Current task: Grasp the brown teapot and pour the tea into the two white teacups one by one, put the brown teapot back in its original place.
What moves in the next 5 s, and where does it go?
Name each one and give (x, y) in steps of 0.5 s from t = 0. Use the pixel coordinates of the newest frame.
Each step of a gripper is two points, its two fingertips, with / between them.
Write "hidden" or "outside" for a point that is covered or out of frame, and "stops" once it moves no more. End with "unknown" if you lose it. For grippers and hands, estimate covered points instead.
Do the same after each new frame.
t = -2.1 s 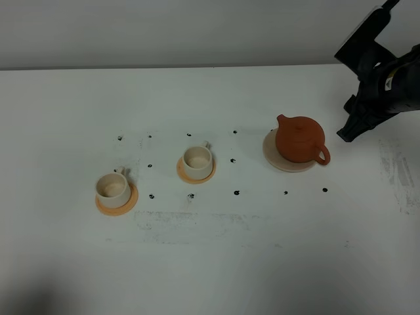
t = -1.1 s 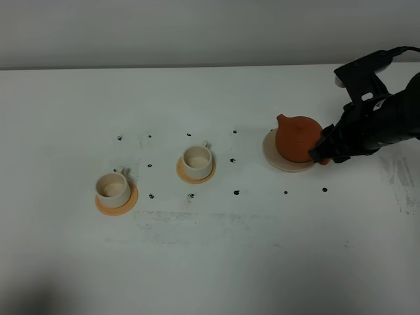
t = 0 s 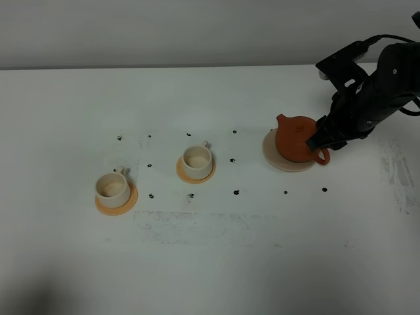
brown teapot: (301, 140) (301, 140) (301, 140) (301, 140) (301, 140) (301, 140) (301, 140) (301, 140) (301, 140) (298, 140) (295, 124)
black robot gripper: (316, 144)/(325, 125) (313, 144)/(325, 127) (314, 147)/(326, 131) (314, 151)/(327, 135) (314, 154)/(327, 137) (313, 155)/(327, 139) (313, 157)/(327, 141) (313, 159)/(327, 146) (317, 157)/(324, 150) (317, 155)/(321, 151) (315, 138)/(319, 134)

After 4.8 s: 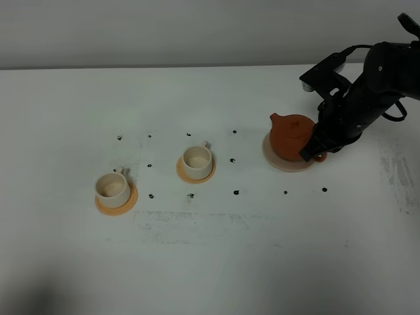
brown teapot: (296, 138) (293, 108) (236, 106) (231, 121) (230, 133) (234, 144) (233, 146) (232, 149) stops
black robot gripper: (316, 152)/(320, 148) (315, 123)/(319, 119) (259, 123)/(263, 119) (254, 136)/(258, 132) (253, 147)/(257, 143) (256, 156)/(260, 152) (256, 157)/(260, 153) (256, 157)/(259, 153) (258, 156)/(260, 152) (260, 154)/(261, 150) (260, 151)/(261, 147)

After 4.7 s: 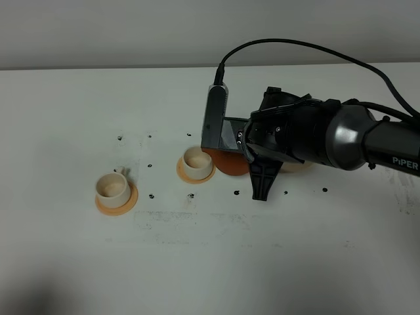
brown teapot: (234, 152) (235, 149) (236, 147) (235, 145) (234, 142) (234, 140) (233, 140) (234, 138) stops
black robot gripper: (260, 154)/(261, 149) (261, 149)/(262, 145) (261, 146)/(262, 142) (261, 143)/(261, 139) (260, 140)/(260, 135) (259, 137)/(259, 132) (259, 137)/(258, 132) (259, 134)/(258, 129) (259, 132)/(258, 127) (259, 131)/(258, 126) (259, 129)/(258, 124)

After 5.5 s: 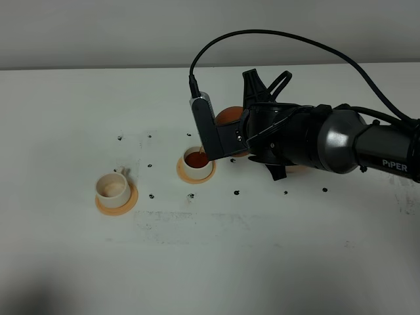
brown teapot: (234, 133) (233, 141) (226, 145) (218, 147) (221, 160) (232, 180) (211, 167) (189, 152) (169, 145) (153, 150) (138, 156)
black robot gripper: (259, 127)/(257, 122) (258, 137)/(258, 132) (252, 148)/(254, 143) (245, 158)/(248, 154) (247, 175)/(250, 170) (254, 196)/(258, 192) (234, 183)/(238, 179) (213, 168)/(217, 164) (195, 160)/(199, 155) (181, 160)/(183, 155) (166, 161)/(168, 156)

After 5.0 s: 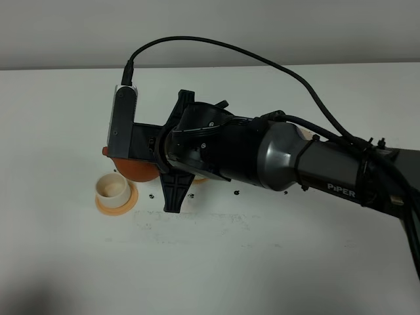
brown teapot: (138, 156) (140, 157) (136, 160) (134, 164) (135, 164) (136, 162) (136, 159) stops
black robot gripper: (166, 161)/(168, 156) (167, 157)/(168, 152) (163, 158)/(164, 153) (161, 160)/(161, 154) (161, 157)/(160, 151) (161, 154)/(160, 148) (161, 150)/(160, 145) (160, 144)/(158, 139) stops

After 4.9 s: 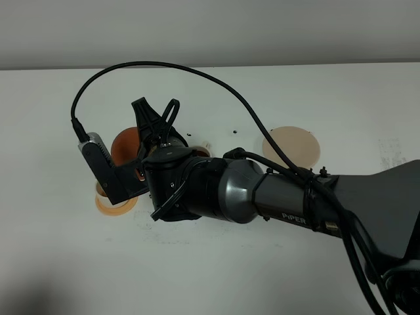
black robot gripper: (157, 143)/(155, 138) (158, 145)/(156, 140) (157, 144)/(155, 139) (157, 141)/(154, 137) (156, 139)/(152, 135) (155, 137)/(151, 133) (154, 135)/(151, 131) stops

